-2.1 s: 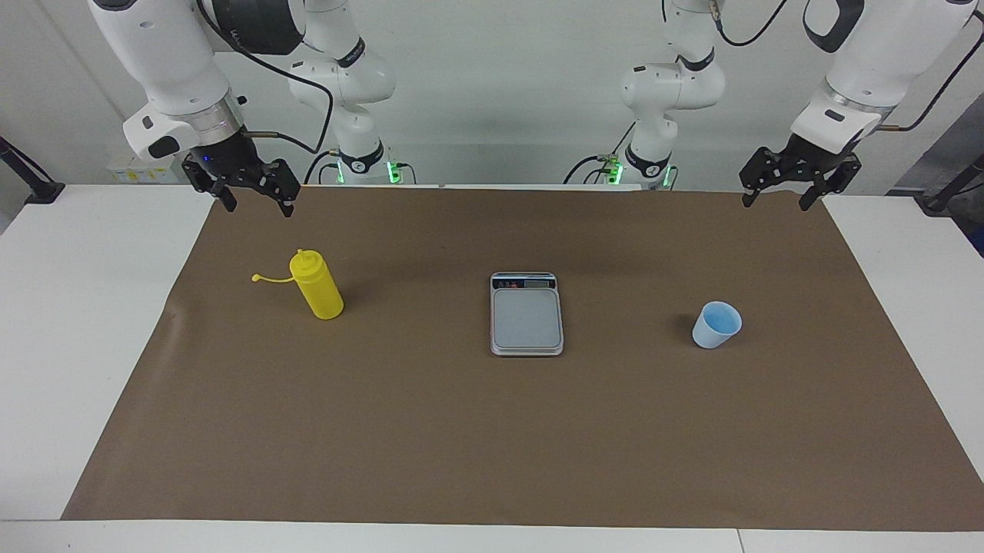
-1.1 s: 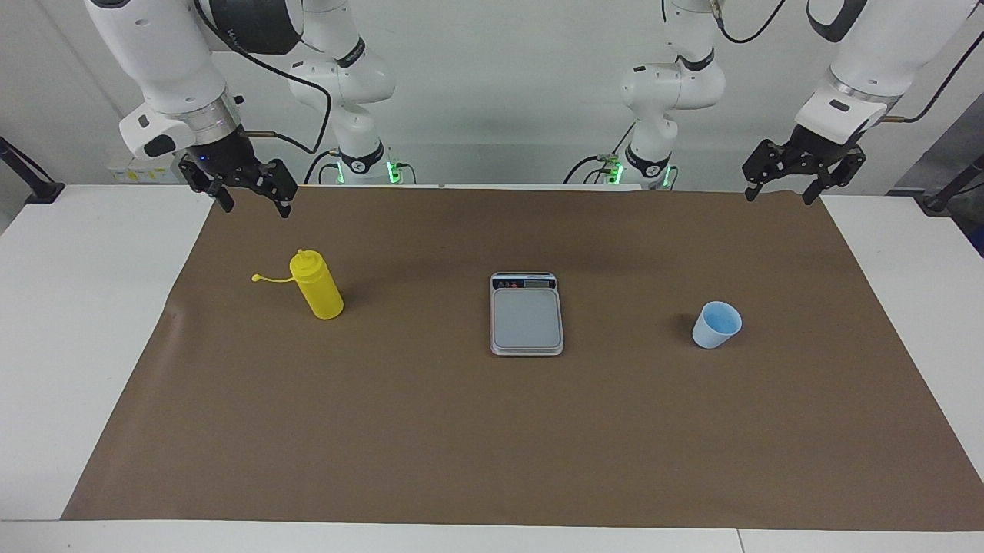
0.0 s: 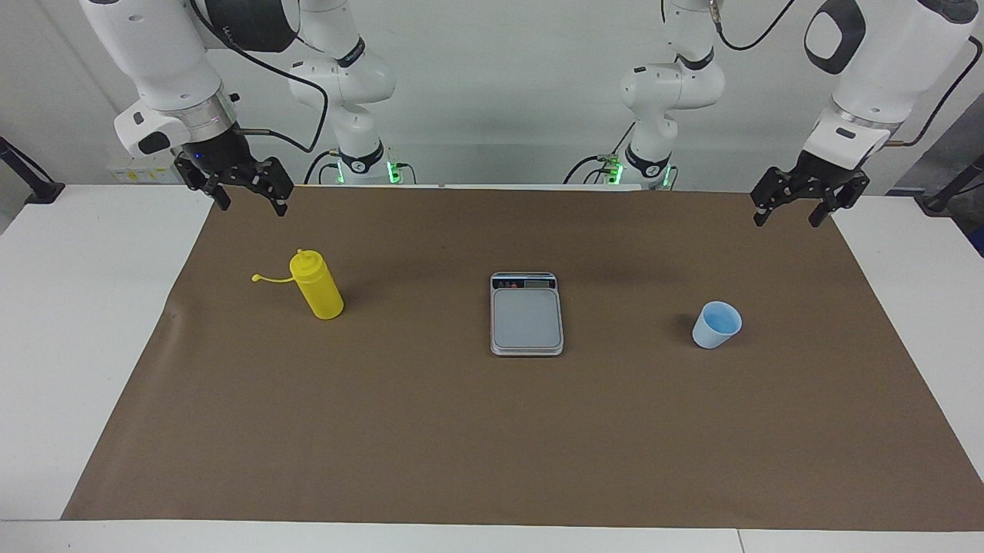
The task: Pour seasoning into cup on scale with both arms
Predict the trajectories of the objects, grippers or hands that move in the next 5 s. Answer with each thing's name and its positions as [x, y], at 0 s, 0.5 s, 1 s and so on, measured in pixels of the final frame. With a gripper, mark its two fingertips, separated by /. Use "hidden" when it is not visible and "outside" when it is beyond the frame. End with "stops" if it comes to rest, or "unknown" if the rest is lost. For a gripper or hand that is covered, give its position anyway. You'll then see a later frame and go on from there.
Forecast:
light blue cup: [716, 324] [716, 324] [716, 324] [716, 324] [718, 323] [709, 313] [652, 305] [581, 302] [535, 303] [526, 304] [527, 304]
robot's left gripper: [766, 245]/[816, 244] [753, 303]/[797, 298] [736, 317]/[775, 308] [726, 322]/[761, 314] [734, 320]/[738, 319] [741, 310]/[743, 310] [662, 303]/[664, 302] [583, 299]/[585, 298] [547, 304]/[549, 304] stops

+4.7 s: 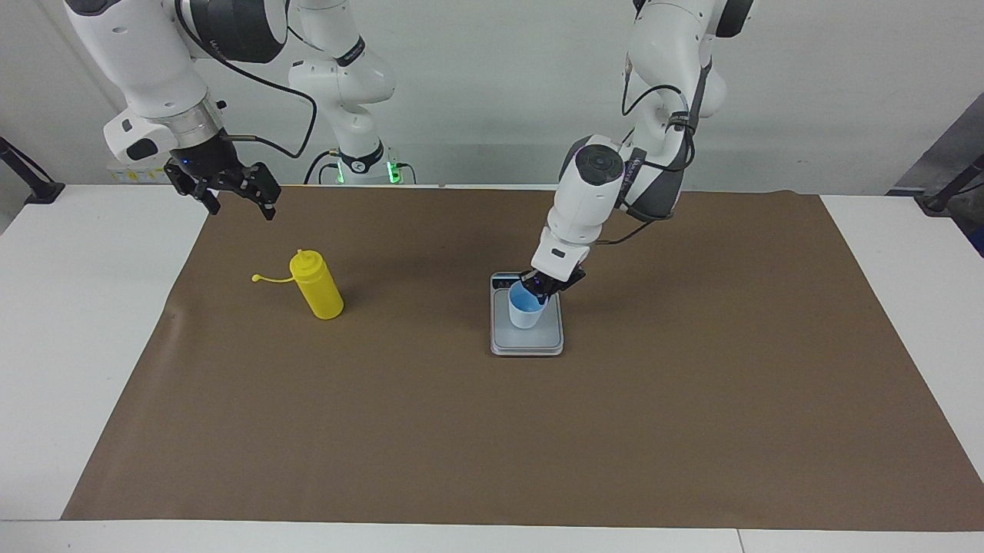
robot's left gripper: [542, 303]/[543, 302] [543, 303]/[545, 302] [536, 304]/[555, 300] [555, 302]/[597, 293] [607, 296]/[652, 291] [679, 254]/[729, 257] [706, 243]/[759, 248] [744, 236]/[798, 238] [745, 226]/[799, 228] [746, 214]/[800, 216] [749, 200]/[804, 202]
robot's right gripper: [218, 210]/[269, 216] [214, 214]/[267, 215] [216, 216]/[267, 205] [220, 231]/[265, 208] [232, 248]/[270, 219] [249, 265]/[283, 234] [271, 285]/[300, 253] [300, 304]/[325, 271] [313, 309]/[338, 275] [318, 307]/[335, 284] [318, 314]/[333, 294]

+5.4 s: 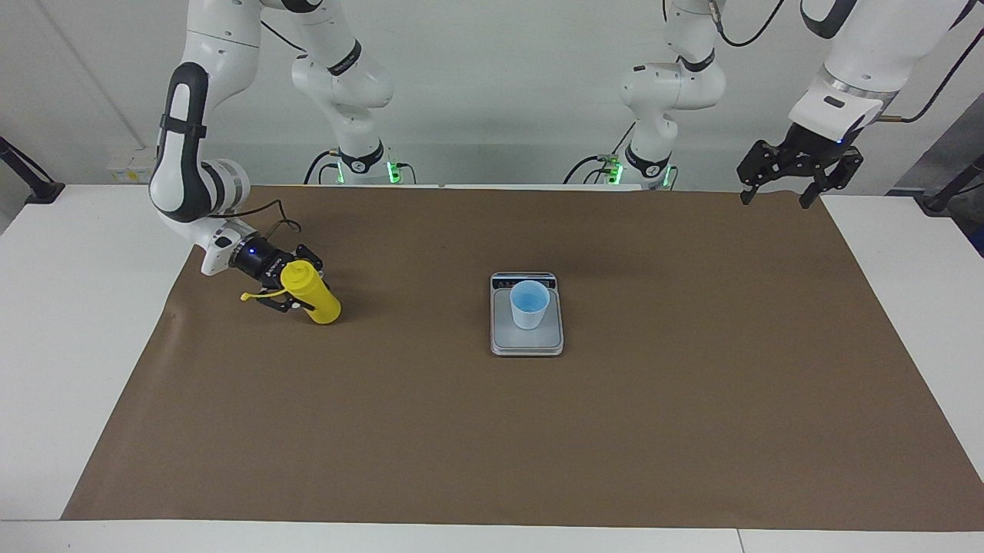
yellow squeeze bottle: [311, 292] [394, 296] [432, 291] [447, 287] [455, 286] [452, 293] [457, 292] [467, 289] [470, 290] [470, 292] [465, 284]
robot's right gripper: [343, 313]/[358, 295] [397, 319]/[411, 302] [427, 313]/[439, 296] [442, 303]/[452, 288] [454, 303]/[457, 291] [452, 311]/[450, 300] [455, 310]/[450, 300] [470, 306]/[463, 298] [468, 304]/[462, 296] [469, 306]/[465, 299] [458, 301]/[459, 293]

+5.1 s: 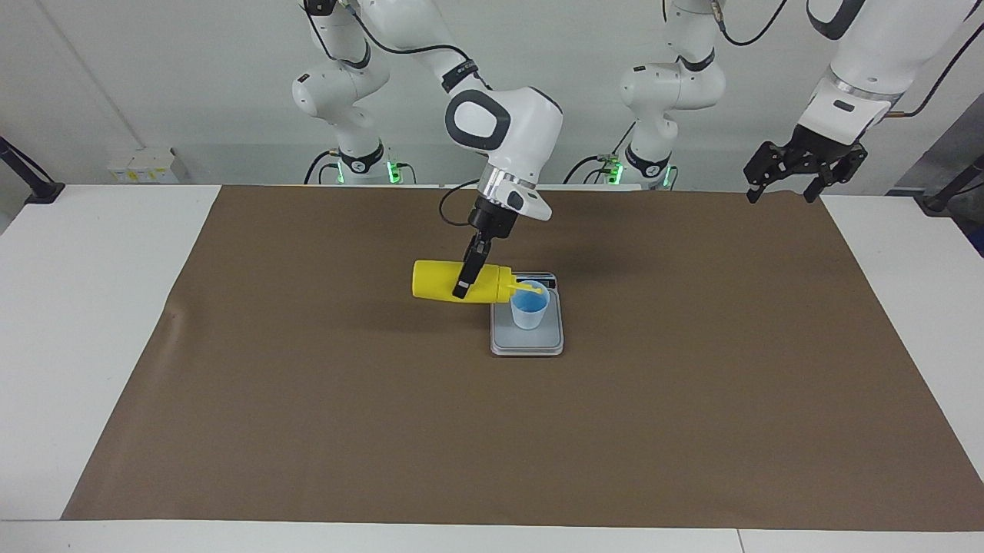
yellow squeeze bottle: [464, 283] [425, 266] [364, 263] [332, 271] [324, 289] [326, 299] [324, 306] stops
robot's right gripper: [458, 298]/[460, 290] [415, 283]/[428, 272] [356, 282]/[373, 267] [330, 292]/[347, 274] [323, 309]/[338, 292] [336, 319]/[350, 302] [322, 322]/[350, 291] [291, 316]/[319, 286] [264, 305]/[290, 274] [239, 282]/[274, 251] [239, 244]/[287, 222]

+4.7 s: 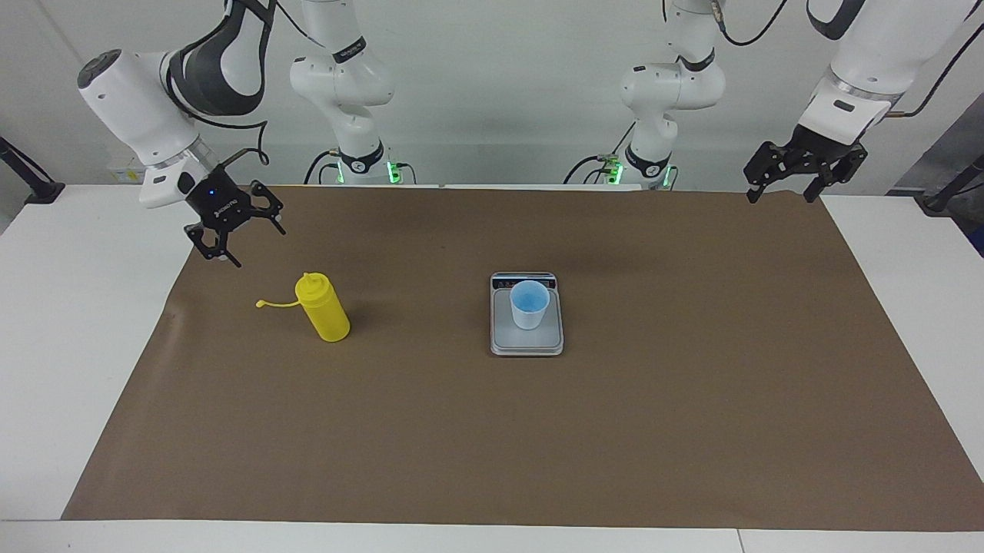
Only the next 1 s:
robot's right gripper: [241, 265]/[281, 236] [238, 226]/[290, 213] [233, 188]/[287, 197]

